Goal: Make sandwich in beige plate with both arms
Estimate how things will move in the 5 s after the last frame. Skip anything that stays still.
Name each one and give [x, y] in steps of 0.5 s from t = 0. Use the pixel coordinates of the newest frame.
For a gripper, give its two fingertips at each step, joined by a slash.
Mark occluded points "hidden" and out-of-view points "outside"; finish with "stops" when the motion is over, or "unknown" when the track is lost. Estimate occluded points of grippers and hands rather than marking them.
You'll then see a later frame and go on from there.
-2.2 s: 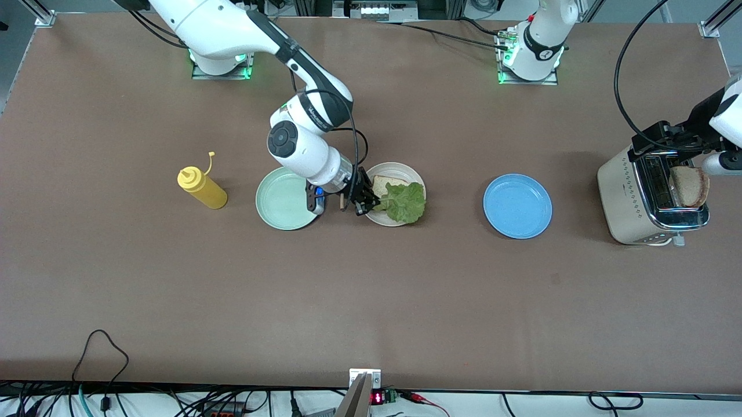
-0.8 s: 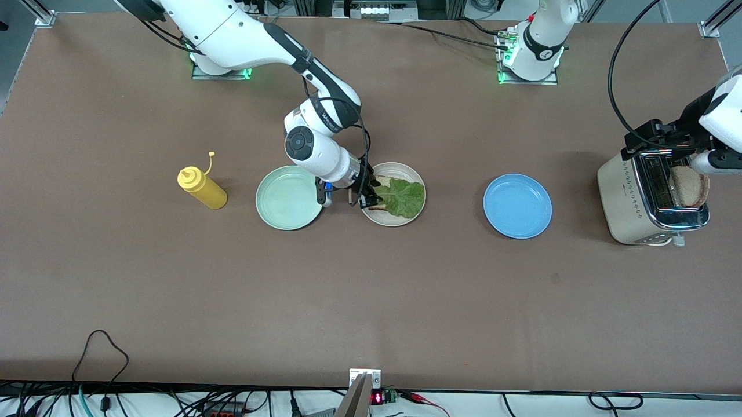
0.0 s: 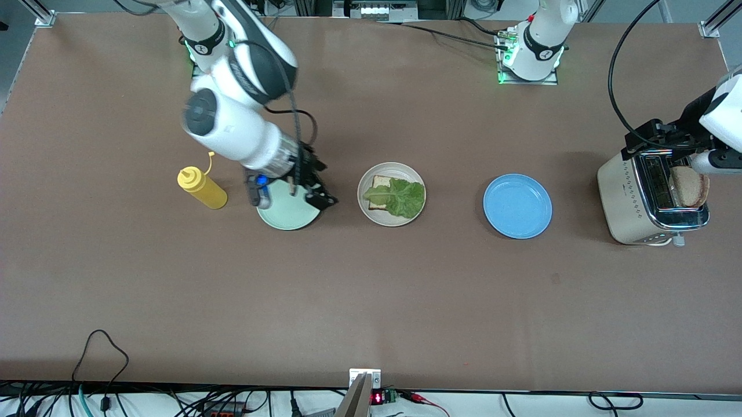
robot's left gripper: [624, 155]/[671, 157] [624, 155]/[670, 157] [624, 156]/[670, 157] [625, 156]/[671, 158] [628, 159]/[675, 160] [628, 159]/[675, 160] [627, 161]/[674, 162] [644, 184]/[684, 179] [697, 188]/[731, 182] [703, 187]/[739, 184] [683, 186]/[716, 184]
robot's right gripper: [325, 171]/[336, 202] [210, 166]/[237, 183] [68, 146]/[112, 144] [12, 125]/[65, 126] [27, 126]/[77, 127] [44, 126]/[92, 125] [41, 132]/[89, 132] [41, 139]/[89, 139] [44, 147]/[90, 147] stops

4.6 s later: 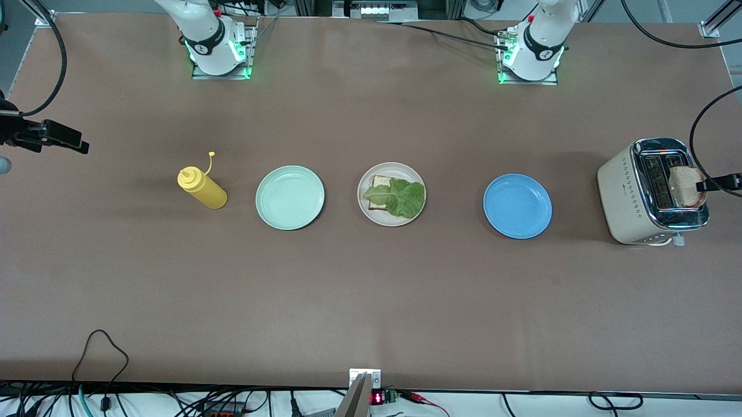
toasted bread slice: [686, 186] [686, 186] [686, 186] [687, 185] [685, 182] [674, 177] [630, 177] [513, 182] [444, 194] [406, 193] [399, 195]
robot's left gripper: [699, 188]/[735, 184] [682, 186]/[714, 183] [689, 181]/[706, 180] [690, 180]/[694, 180] [708, 167]/[712, 167] [715, 159]/[719, 159] [643, 166]/[647, 167] [523, 172]/[526, 174] [451, 186]/[454, 187] [413, 185]/[415, 185] [408, 187]/[410, 187]

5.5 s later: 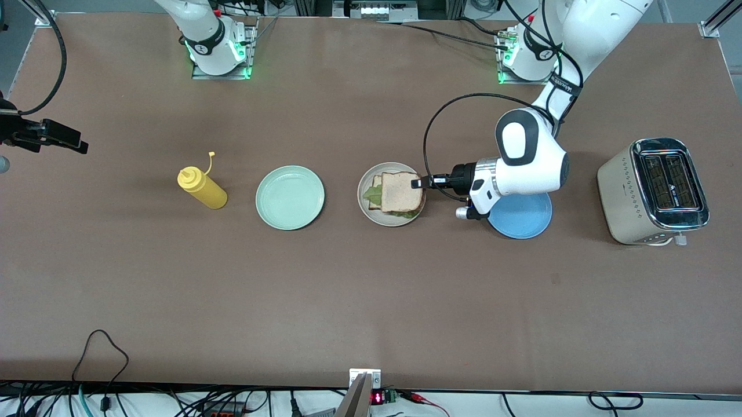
robot's left gripper: [411, 184]/[412, 185] [407, 185]/[409, 186] [405, 185]/[407, 186] [402, 186]/[406, 187] [402, 184]/[414, 189] [411, 167]/[426, 175] [435, 158]/[451, 170] [503, 186]/[526, 199] [558, 197]/[590, 207] [598, 201]/[638, 202] [649, 170]/[696, 169]

